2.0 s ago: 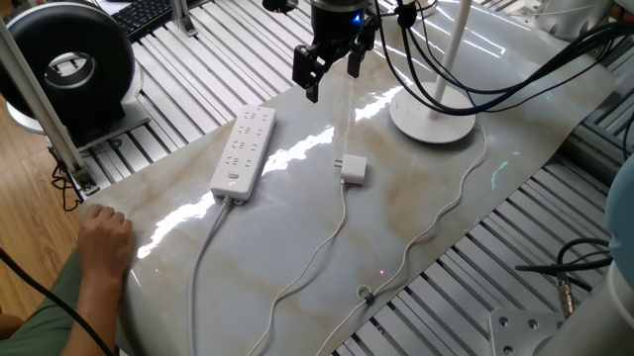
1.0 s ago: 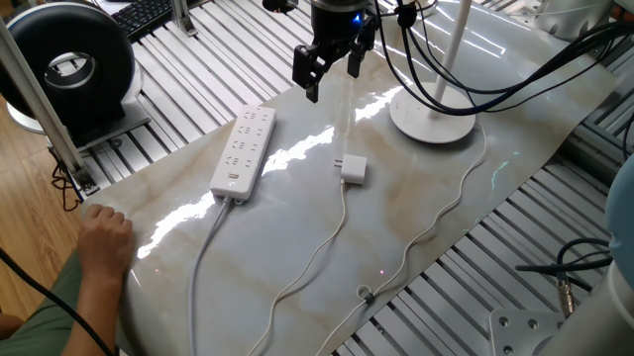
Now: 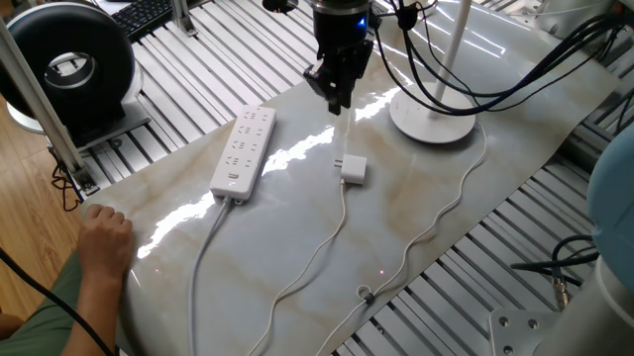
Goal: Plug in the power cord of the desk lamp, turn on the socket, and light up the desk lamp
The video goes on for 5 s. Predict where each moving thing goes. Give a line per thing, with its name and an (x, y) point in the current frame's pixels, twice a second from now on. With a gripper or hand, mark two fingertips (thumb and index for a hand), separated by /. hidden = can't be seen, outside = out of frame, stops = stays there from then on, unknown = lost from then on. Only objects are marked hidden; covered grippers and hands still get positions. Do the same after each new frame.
white plug adapter: (353, 169) (353, 169) (353, 169) (353, 169) (353, 169) (352, 171) (335, 195) (308, 224) (312, 220) (323, 206) (343, 180)
human hand: (85, 218)/(96, 205) (85, 218)/(96, 205) (85, 218)/(96, 205) (85, 218)/(96, 205) (124, 217)/(133, 206) (323, 235)/(330, 233) (291, 260)/(299, 259) (252, 297)/(262, 296) (262, 290)/(270, 289) (283, 271)/(290, 271) (337, 256)/(345, 257)
gripper: (340, 110)/(340, 110) (341, 115)/(341, 114) (342, 122)/(342, 122) (341, 126)/(342, 126) (343, 124)/(343, 124) (342, 125)/(342, 124) (348, 125)/(349, 124) (354, 137)/(354, 136) (313, 172)/(314, 172) (287, 201)/(287, 201) (290, 212)/(290, 212)

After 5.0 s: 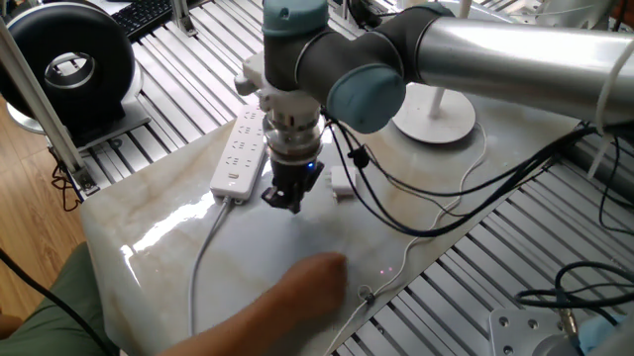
white plug adapter: (343, 180) (342, 167) (340, 158) (323, 174) (314, 179) (306, 183) (290, 193) (283, 193) (272, 189) (280, 188) (289, 187)
human hand: (337, 256)/(345, 257) (348, 235)/(355, 233) (357, 225)/(364, 224) (278, 225)/(286, 223) (285, 218)/(293, 215) (291, 211)/(300, 207) (278, 211)/(290, 210) (280, 211)/(291, 210) (257, 201)/(266, 199) (264, 200)/(266, 197) (270, 199)/(266, 194)
gripper: (293, 210)/(293, 210) (309, 194)/(309, 194) (323, 172)/(323, 172) (332, 157)/(332, 157) (313, 179)/(314, 178) (306, 188)/(313, 177) (314, 182)/(321, 167) (318, 185)/(321, 167) (319, 190)/(321, 172) (318, 193)/(322, 175) (321, 193)/(325, 177)

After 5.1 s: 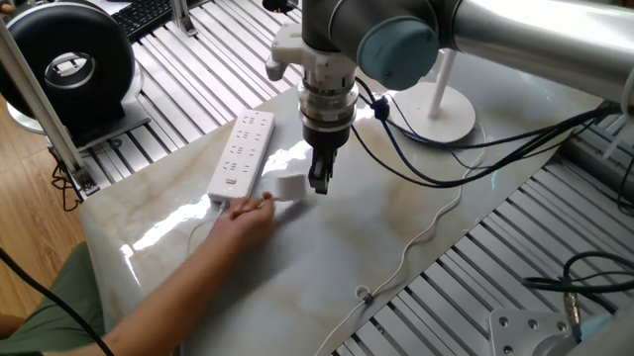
white plug adapter: (290, 187) (303, 188) (298, 192) (296, 195) (299, 189) (301, 185) (302, 186) (303, 189) (303, 191) (303, 193) (313, 190)
human hand: (271, 199)/(266, 194) (280, 194)/(275, 186) (295, 212)/(286, 207) (283, 213)/(277, 206) (281, 200)/(275, 193) (280, 192)/(273, 184) (274, 192)/(270, 189) (265, 199)/(271, 205) (267, 201)/(274, 209) (273, 202)/(279, 210) (258, 253)/(266, 254)
gripper: (321, 192)/(326, 177) (323, 187)/(333, 172) (319, 193)/(328, 177) (313, 195)/(311, 177) (308, 194)/(303, 176) (310, 188)/(309, 185) (313, 195)/(310, 183) (313, 201)/(308, 182) (310, 202)/(306, 184) (308, 193)/(308, 193) (317, 190)/(317, 189)

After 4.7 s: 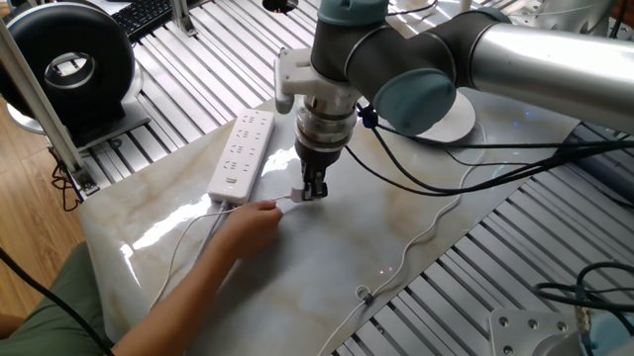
white plug adapter: (303, 193) (316, 184) (314, 162) (312, 140) (296, 131) (282, 124) (290, 126) (291, 121) (276, 115) (278, 111) (286, 107)
white power strip: (242, 156) (242, 156) (242, 156) (242, 156) (242, 156) (242, 156) (243, 153) (260, 145) (286, 145) (291, 145) (291, 145)
human hand: (274, 203)/(280, 211) (246, 273)/(255, 272) (211, 288)/(223, 286) (176, 303)/(190, 300) (197, 249)/(219, 245) (213, 207)/(242, 201) (206, 190)/(255, 191) (224, 182)/(273, 182) (239, 171)/(281, 180) (221, 216)/(253, 217) (200, 262)/(223, 254)
gripper: (308, 194)/(308, 193) (320, 188)/(319, 187) (322, 175)/(322, 174) (315, 147)/(315, 146) (294, 128)/(294, 128) (282, 127)/(282, 126) (290, 127)/(290, 127) (289, 123)/(289, 122) (275, 117)/(275, 117) (278, 111)/(277, 111) (288, 108)/(288, 107)

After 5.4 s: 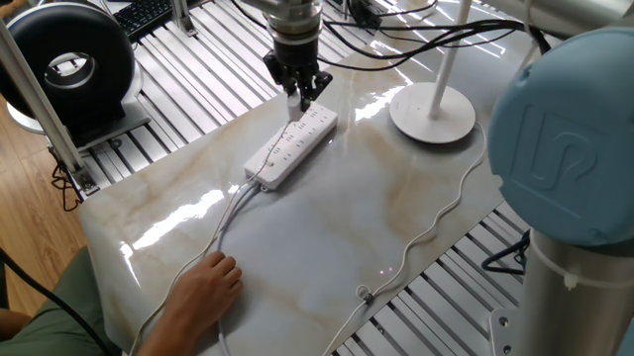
white plug adapter: (295, 106) (295, 109) (294, 113) (294, 117) (294, 119) (296, 118) (297, 118) (297, 119) (298, 120) stops
gripper: (299, 106)/(299, 106) (301, 110)/(301, 110) (299, 114)/(299, 114) (298, 116)/(298, 116) (298, 117)/(298, 117) (300, 118)/(300, 117) (301, 118)/(301, 118) (301, 119)/(301, 119) (302, 119)/(301, 119) (300, 122)/(299, 122) (297, 125)/(297, 125)

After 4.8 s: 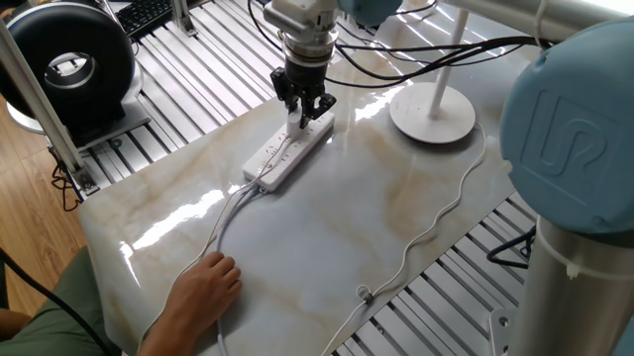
white plug adapter: (295, 124) (295, 124) (298, 124) (303, 123) (308, 122) stops
human hand: (200, 262)/(221, 254) (188, 264)/(209, 256) (215, 269)/(228, 265) (264, 278)/(266, 279) (313, 287)/(303, 294) (311, 287)/(302, 293) stops
gripper: (299, 123)/(298, 123) (297, 125)/(297, 125) (318, 123)/(295, 108) (326, 120)/(306, 106) (327, 114)/(326, 113) (321, 131)/(321, 131) (292, 141)/(293, 140) (275, 146)/(275, 145) (271, 150)/(271, 150) stops

